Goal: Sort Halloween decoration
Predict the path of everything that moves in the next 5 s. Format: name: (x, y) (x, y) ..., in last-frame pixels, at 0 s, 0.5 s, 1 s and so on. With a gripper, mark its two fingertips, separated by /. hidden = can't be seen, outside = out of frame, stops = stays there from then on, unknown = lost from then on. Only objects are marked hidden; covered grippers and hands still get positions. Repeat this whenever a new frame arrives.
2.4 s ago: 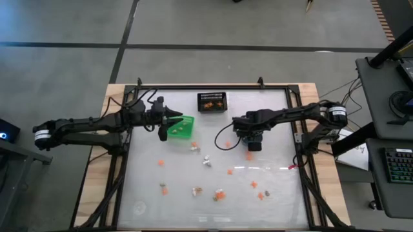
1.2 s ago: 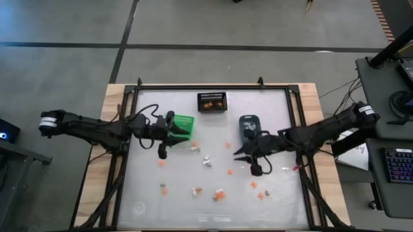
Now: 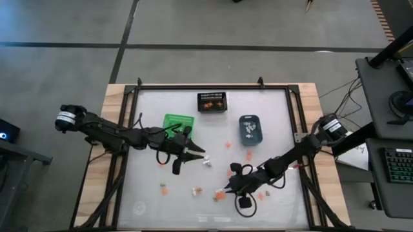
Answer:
robot's left gripper: (205, 152)/(204, 157) (202, 162)/(201, 167) (201, 170)/(199, 175) stops

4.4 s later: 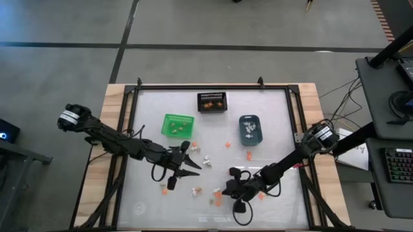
orange Halloween decoration: (219, 195) (219, 195) (219, 195) (219, 195) (219, 195) (219, 195) (219, 195) (220, 194) (214, 146) (221, 98) (217, 100)
robot's left gripper: (201, 170)/(200, 174) (201, 170)/(199, 174) (201, 170)/(199, 174) (201, 170)/(200, 174) (201, 170)/(200, 174) (201, 169)/(200, 174) (201, 169)/(200, 174) (200, 168)/(198, 173) (192, 159)/(191, 164) (187, 132)/(187, 137) (189, 131)/(189, 136)
robot's right gripper: (222, 194)/(222, 193) (220, 197)/(220, 196) (221, 200)/(219, 191) (221, 200)/(218, 192) (220, 200)/(218, 193) (220, 199)/(218, 194) (219, 197)/(219, 196) (221, 195)/(221, 195) (214, 146)/(214, 146) (222, 96)/(222, 95) (217, 98)/(217, 97)

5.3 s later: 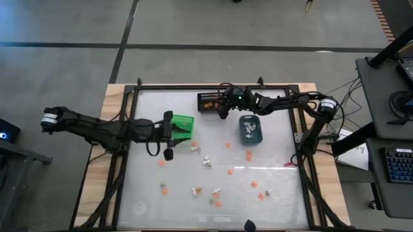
robot's left gripper: (191, 133)/(191, 137) (194, 135)/(194, 140) (197, 139)/(198, 143) (200, 141)/(200, 148) (202, 148)/(201, 156) (202, 148)/(201, 155) (200, 148)/(199, 155) (200, 149)/(200, 154) (200, 150)/(200, 153) (203, 146)/(203, 149) (180, 121)/(181, 124)
robot's right gripper: (216, 101)/(218, 99) (217, 108)/(219, 105) (221, 132)/(222, 129) (226, 150)/(227, 147) (224, 156)/(224, 153) stops

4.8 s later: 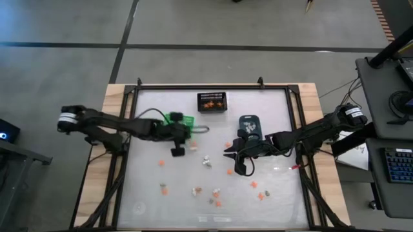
robot's left gripper: (191, 132)/(191, 136) (175, 118)/(177, 120) (175, 117)/(177, 121) (183, 120)/(185, 125) (194, 134)/(196, 141) stops
robot's right gripper: (224, 155)/(224, 152) (224, 155)/(224, 152) (224, 155)/(224, 152) (221, 152)/(221, 150) (229, 159)/(229, 157) (234, 172)/(234, 169) (231, 173)/(231, 171) (230, 177)/(230, 170) (229, 177)/(229, 168) (229, 174)/(229, 171) (229, 172)/(229, 171)

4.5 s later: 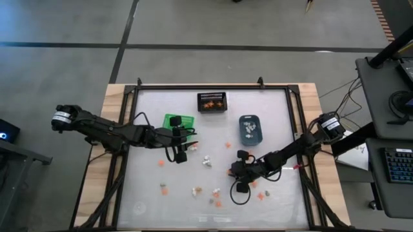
robot's right gripper: (229, 174)/(229, 171) (229, 172)/(229, 171) (229, 169)/(229, 169) (228, 166)/(229, 164) (242, 167)/(246, 163) (249, 164)/(255, 160) (245, 161)/(252, 157) (244, 161)/(249, 158) (244, 162)/(249, 158) (244, 164)/(248, 159) (244, 165)/(244, 158)

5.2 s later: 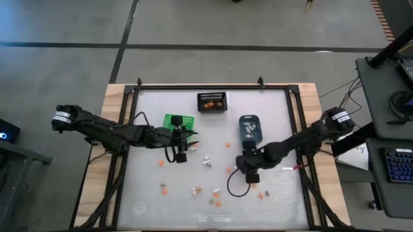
orange Halloween decoration: hidden hidden hidden hidden hidden (223, 130) (214, 104) (210, 104) stops
robot's left gripper: (198, 134)/(198, 140) (198, 134)/(199, 140) (199, 133)/(200, 140) (199, 133)/(200, 140) (199, 133)/(200, 140) (200, 133)/(200, 139) (199, 133)/(200, 139) (198, 130)/(199, 136) (194, 133)/(196, 139) (185, 152)/(187, 157) (168, 157)/(172, 161)
robot's right gripper: (242, 167)/(241, 159) (243, 167)/(242, 160) (242, 165)/(242, 164) (241, 163)/(241, 163) (237, 163)/(237, 162) (221, 126)/(221, 126) (214, 105)/(215, 105) (211, 104)/(213, 103) (210, 107)/(214, 103) (210, 123)/(212, 119) (211, 138)/(213, 133)

